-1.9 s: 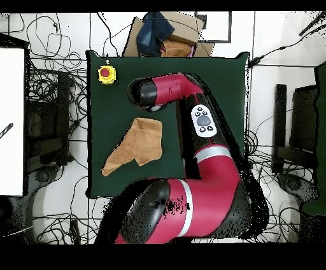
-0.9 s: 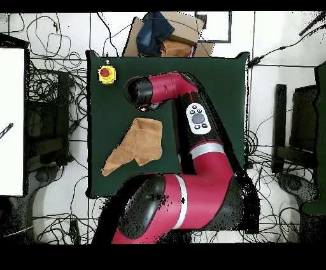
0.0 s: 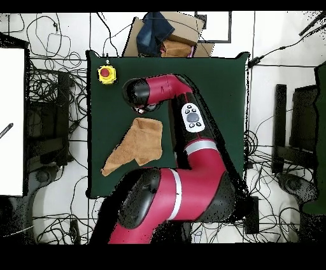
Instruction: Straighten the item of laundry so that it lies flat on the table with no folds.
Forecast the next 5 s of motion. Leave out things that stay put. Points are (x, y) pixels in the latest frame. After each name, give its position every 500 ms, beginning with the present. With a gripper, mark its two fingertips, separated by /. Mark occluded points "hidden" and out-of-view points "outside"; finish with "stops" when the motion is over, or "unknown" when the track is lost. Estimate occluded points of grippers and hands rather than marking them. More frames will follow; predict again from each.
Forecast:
gripper: (144, 109)/(148, 101) (142, 109)/(147, 102) (141, 109)/(146, 102) (142, 109)/(147, 102) (143, 111)/(148, 104) (143, 115)/(148, 108) (144, 116)/(149, 109) (144, 118)/(149, 111) (143, 122)/(148, 115) (143, 121)/(148, 114) (142, 116)/(147, 109)

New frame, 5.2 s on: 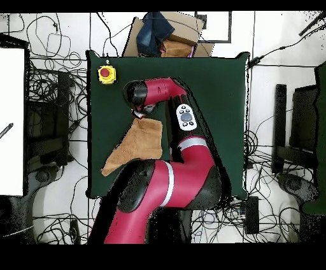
gripper: (142, 116)/(147, 109) (142, 119)/(146, 112) (141, 120)/(146, 113) (141, 120)/(146, 113) (141, 120)/(145, 113) (141, 120)/(145, 113) (141, 120)/(145, 113) (141, 120)/(145, 113) (141, 121)/(145, 114) (141, 123)/(146, 116) (141, 124)/(146, 117)

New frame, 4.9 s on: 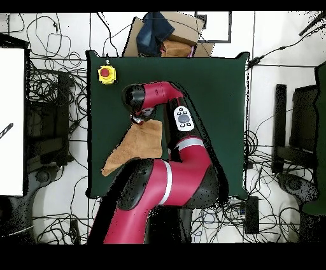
gripper: (141, 124)/(146, 117) (142, 124)/(146, 117) (142, 125)/(146, 118) (141, 126)/(146, 120) (141, 130)/(145, 123) (141, 130)/(145, 123) (141, 130)/(145, 123) (142, 128)/(144, 125) stops

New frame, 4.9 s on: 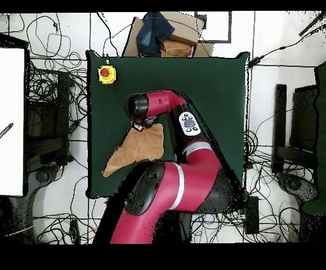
tan towel: (138, 147) (139, 148) (139, 148) (140, 146) (145, 144) (150, 142) (152, 141) (154, 139) (155, 136) stops
gripper: (144, 126)/(144, 126) (148, 128)/(148, 128) (148, 127)/(148, 127) (150, 129)/(150, 128) (159, 131)/(159, 131) (165, 136)/(165, 136) (166, 135)/(166, 135) (167, 137)/(167, 137) (167, 136)/(167, 136) (163, 136)/(164, 136) (161, 136)/(161, 136)

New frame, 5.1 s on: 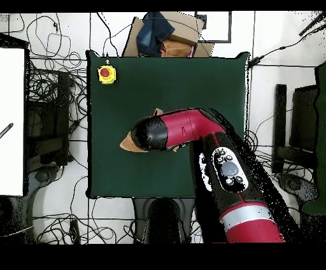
tan towel: (153, 134) (147, 132) (137, 130) (136, 130) (140, 130) (150, 131) (150, 141) (147, 155) (147, 165) (147, 174) (148, 181)
gripper: (161, 136)/(161, 135) (152, 132)/(152, 132) (138, 129)/(138, 129) (137, 129)/(137, 129) (147, 129)/(147, 129) (157, 138)/(157, 138) (153, 149)/(153, 149) (148, 163)/(148, 163) (145, 173)/(145, 173) (144, 186)/(144, 186) (144, 196)/(144, 196)

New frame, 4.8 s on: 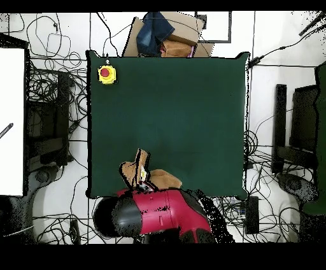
tan towel: (147, 179) (149, 184) (150, 188) (150, 189) (150, 189) (149, 187) (149, 185) (149, 183) (149, 182) stops
gripper: (143, 192)/(143, 192) (145, 199)/(145, 199) (144, 203)/(144, 203) (142, 206)/(142, 206) (141, 208)/(141, 208) (143, 204)/(143, 203) (144, 197)/(144, 196) (147, 188)/(147, 188) (150, 181)/(150, 181) (152, 175)/(152, 175) (154, 172)/(154, 172)

